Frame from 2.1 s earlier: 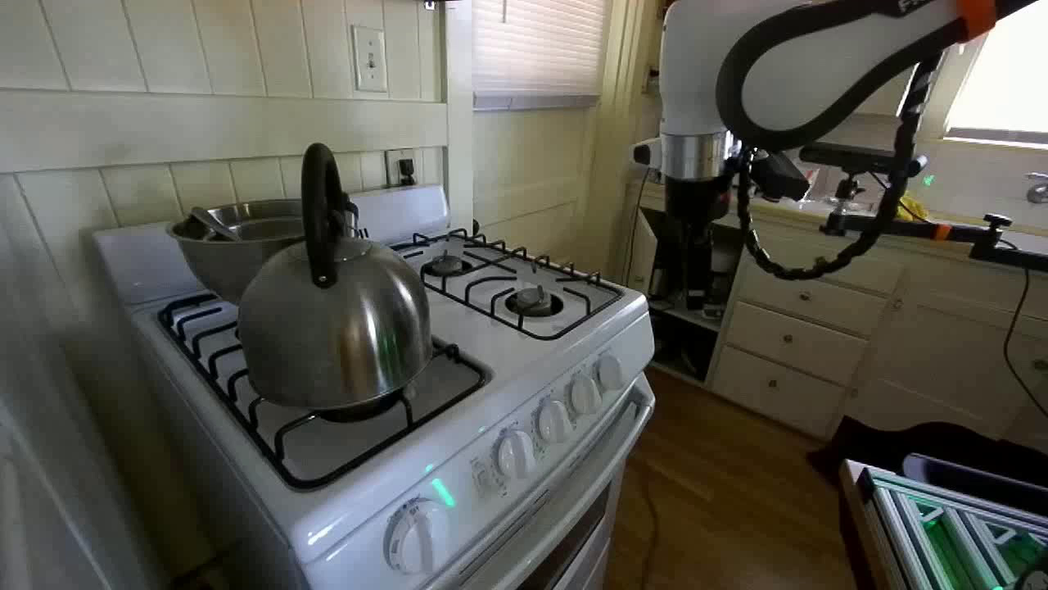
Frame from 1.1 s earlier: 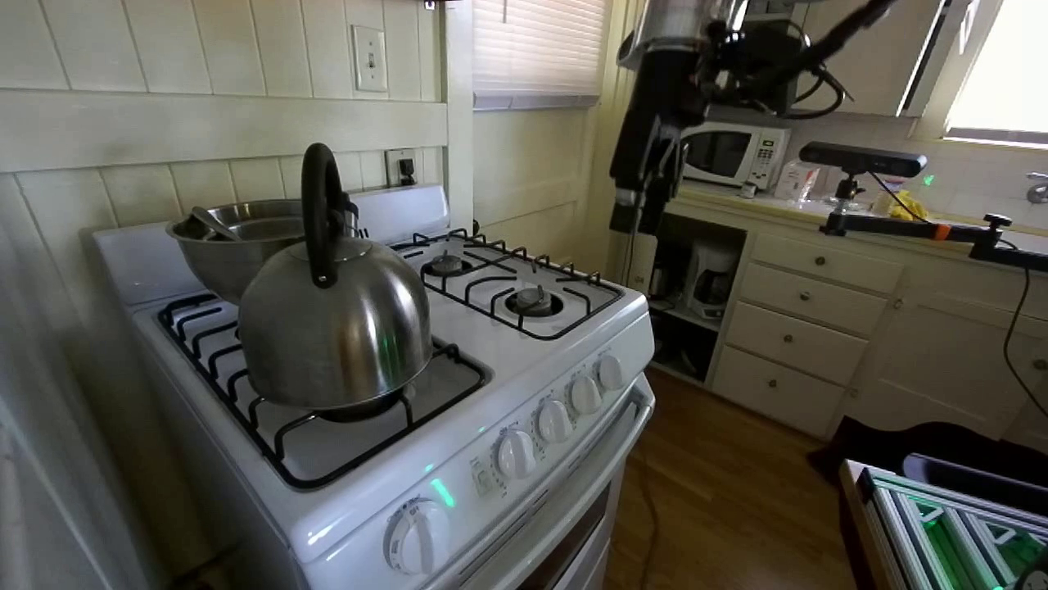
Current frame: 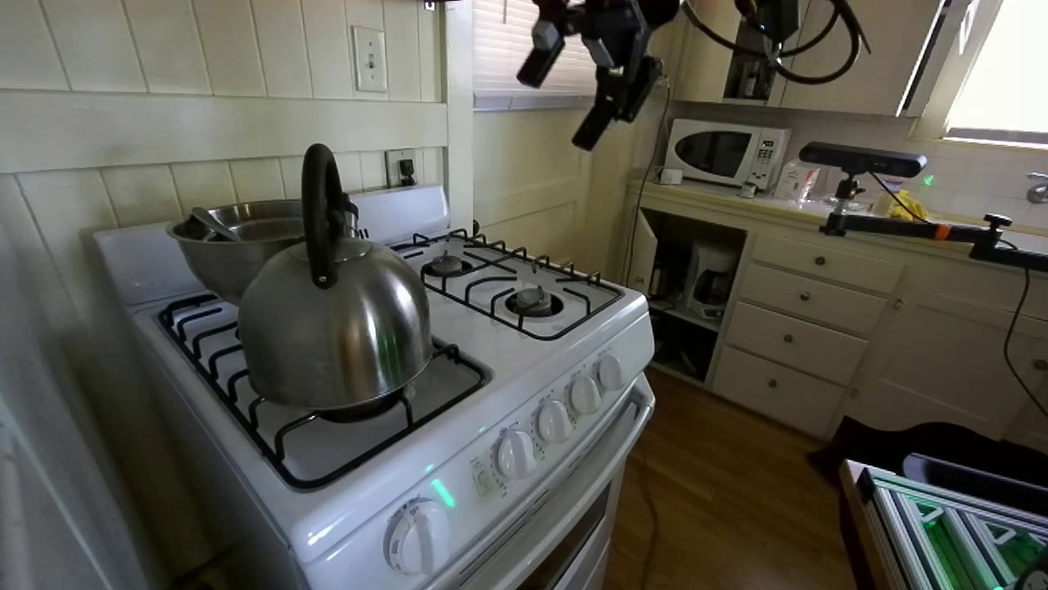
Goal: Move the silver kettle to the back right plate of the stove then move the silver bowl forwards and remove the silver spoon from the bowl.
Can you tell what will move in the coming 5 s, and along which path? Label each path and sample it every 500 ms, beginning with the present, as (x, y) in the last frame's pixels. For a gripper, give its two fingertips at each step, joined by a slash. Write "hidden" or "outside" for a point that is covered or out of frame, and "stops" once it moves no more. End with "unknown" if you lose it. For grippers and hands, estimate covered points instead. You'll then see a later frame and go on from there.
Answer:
silver kettle with black handle: (334, 298) (334, 298) (334, 298) (334, 298) (334, 298) (334, 298) (333, 296) (331, 294) (371, 274) (430, 246) (490, 218)
gripper: (580, 149)/(531, 93) (526, 98)/(463, 22) (515, 96)/(451, 17) (432, 136)/(352, 57) (367, 169)/(281, 94) (342, 178)/(254, 105) (318, 186)/(255, 136) (295, 179)/(275, 164) (311, 173)/(290, 156) (392, 121)/(374, 101) (485, 95)/(472, 74)

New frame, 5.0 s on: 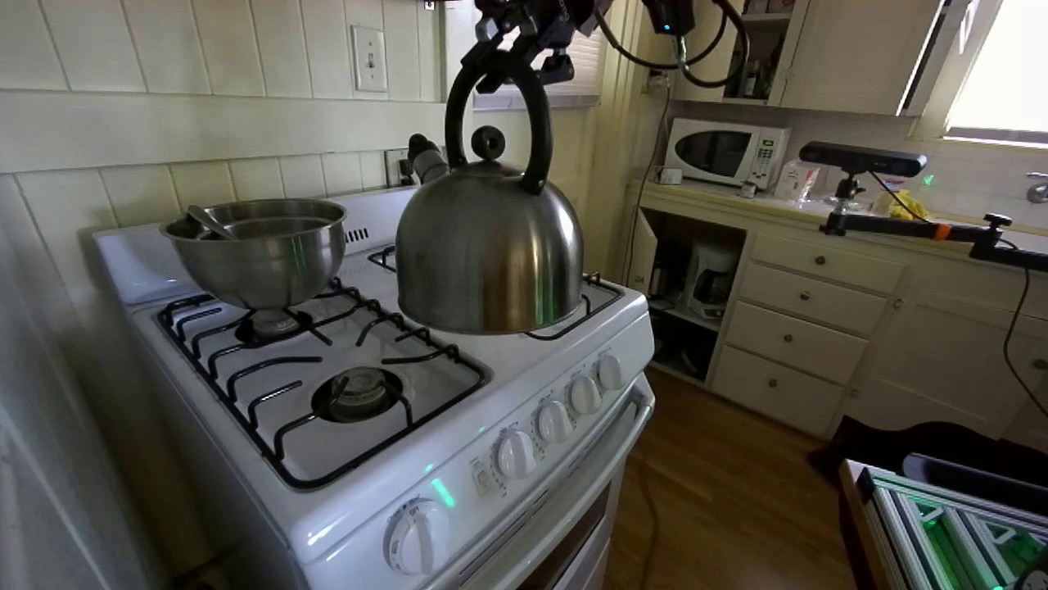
silver kettle with black handle: (490, 218) (477, 188) (463, 157) (447, 131) (435, 125) (438, 149) (447, 160) (444, 174) (445, 187) (445, 195) (440, 199)
gripper: (485, 95)/(472, 74) (466, 56)/(453, 36) (453, 62)/(441, 44) (452, 53)/(444, 38) (442, 50)/(437, 37) (436, 85)/(431, 73) (448, 96)/(443, 86) (441, 111)/(435, 100) (442, 125)/(436, 115) (442, 132)/(437, 122) (436, 136)/(431, 126)

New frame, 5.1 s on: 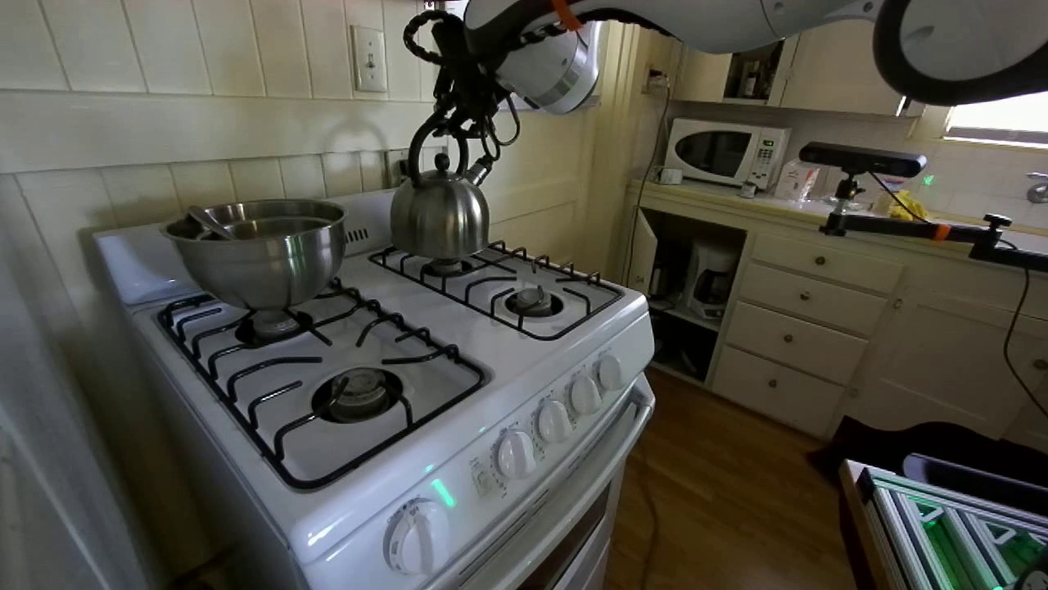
gripper: (435, 136)/(430, 125) (444, 119)/(428, 85) (474, 111)/(439, 64) (460, 136)/(406, 92) (390, 197)/(322, 162) (388, 203)/(326, 171) (385, 211)/(323, 180) (366, 242)/(304, 214) (347, 250)/(285, 221) (348, 257)/(296, 235) (339, 256)/(323, 250)

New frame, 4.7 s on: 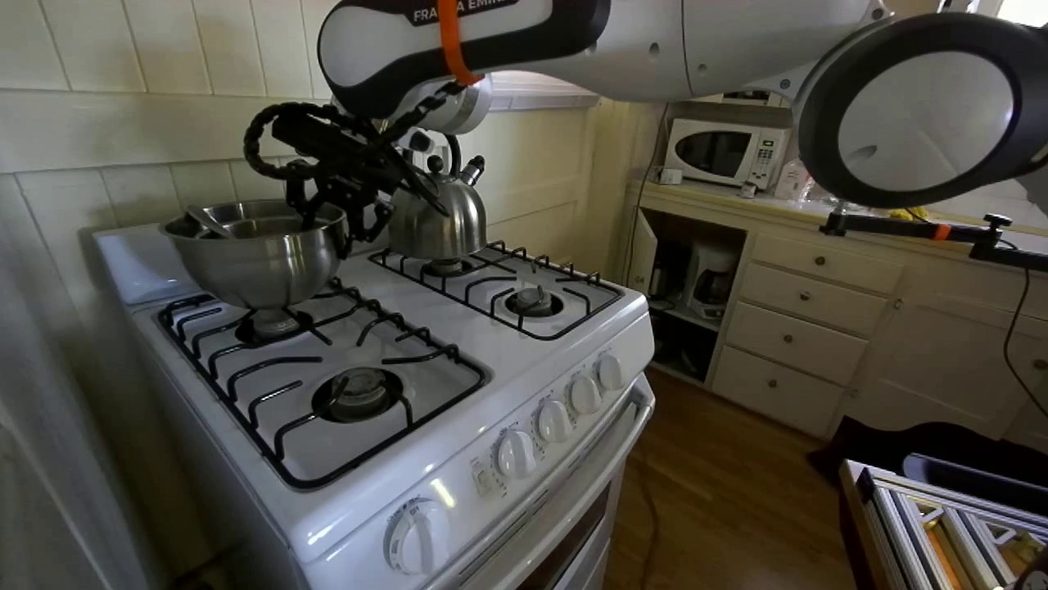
silver mixing bowl: (255, 251) (258, 242) (272, 229) (346, 205) (419, 196) (441, 208) (421, 243) (387, 279) (368, 291) (346, 302) (330, 306)
silver spoon: (233, 241) (240, 230) (259, 216) (322, 199) (390, 195) (406, 205) (385, 246) (351, 286) (332, 297) (311, 307) (297, 311)
gripper: (344, 258)/(305, 241) (338, 259)/(327, 255) (353, 246)/(343, 243) (414, 196)/(405, 193) (492, 198)/(484, 196) (519, 203)/(511, 201) (501, 230)/(493, 230) (469, 261)/(461, 262) (456, 271)/(448, 273) (435, 279)/(426, 280) (422, 286)/(413, 287)

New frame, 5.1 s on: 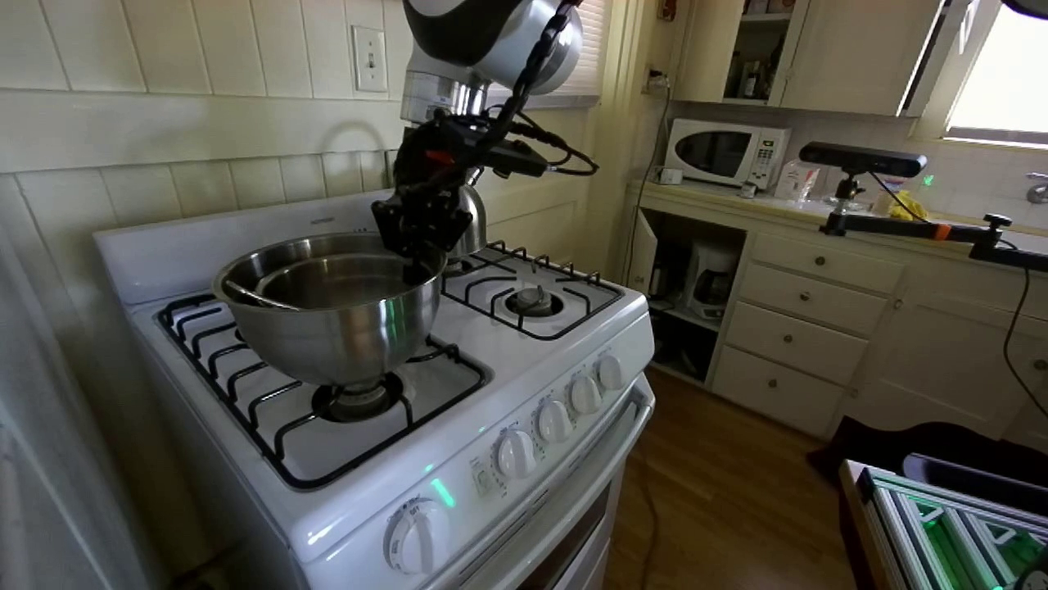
gripper: (421, 285)/(412, 286) (431, 270)/(399, 273) (450, 238)/(395, 241) (438, 194)/(382, 188) (436, 203)/(404, 209) (417, 207)/(418, 220) (396, 197)/(412, 212) (344, 203)/(365, 223) (303, 247)/(321, 268) (304, 275)/(319, 291) (299, 295)/(314, 312)

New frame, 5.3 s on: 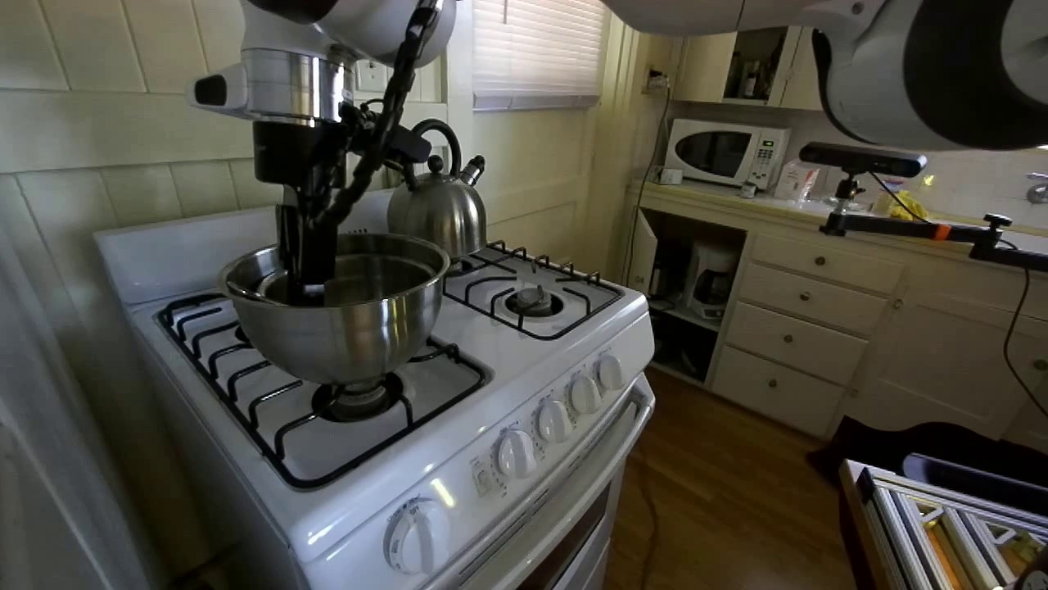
silver spoon: (298, 311) (298, 310) (318, 253) (339, 192) (360, 131) (446, 177) (493, 222) (474, 244) (464, 269) (451, 295) (452, 306)
gripper: (302, 307)/(314, 321) (303, 319)/(306, 323) (297, 277)/(300, 281) (285, 172)/(288, 174) (348, 129)/(348, 130) (435, 177)/(434, 178) (484, 220)/(483, 221) (466, 241)/(463, 243) (453, 263)/(447, 265) (443, 292)/(436, 294) (449, 307)/(442, 309)

